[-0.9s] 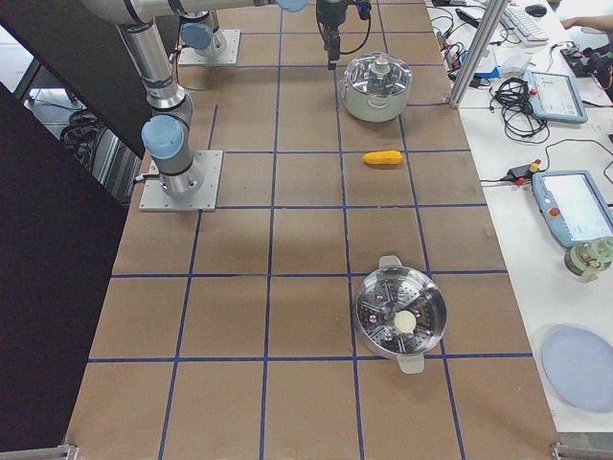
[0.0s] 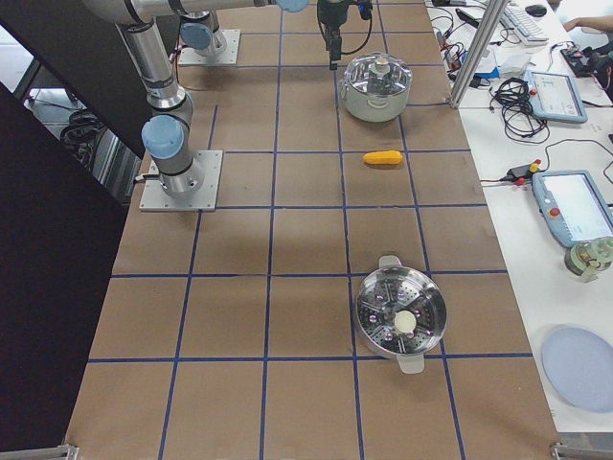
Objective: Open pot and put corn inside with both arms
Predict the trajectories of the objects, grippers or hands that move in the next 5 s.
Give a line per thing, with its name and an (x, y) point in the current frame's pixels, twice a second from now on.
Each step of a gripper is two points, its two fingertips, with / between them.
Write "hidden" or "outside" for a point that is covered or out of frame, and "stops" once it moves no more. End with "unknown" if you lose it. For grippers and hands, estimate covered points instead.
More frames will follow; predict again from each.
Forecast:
yellow corn cob: (382, 158) (382, 158) (382, 158) (382, 158) (382, 158) (384, 129) (385, 98) (387, 66) (385, 73) (384, 81) (383, 87)
glass pot lid: (378, 72) (378, 72) (378, 72) (378, 72) (378, 72) (372, 64) (365, 54) (358, 45) stops
left gripper: outside outside (380, 46)/(380, 39) (381, 53)/(381, 47) (383, 64)/(382, 58) outside outside outside outside outside outside
right gripper: (333, 70)/(332, 62) (357, 98)/(357, 90) (382, 126)/(381, 118) (388, 147)/(387, 138) (386, 163)/(385, 154) (387, 135)/(386, 127) (389, 103)/(388, 95) (391, 70)/(390, 64) (388, 77)/(387, 71) (387, 77)/(386, 70) (388, 68)/(386, 61)

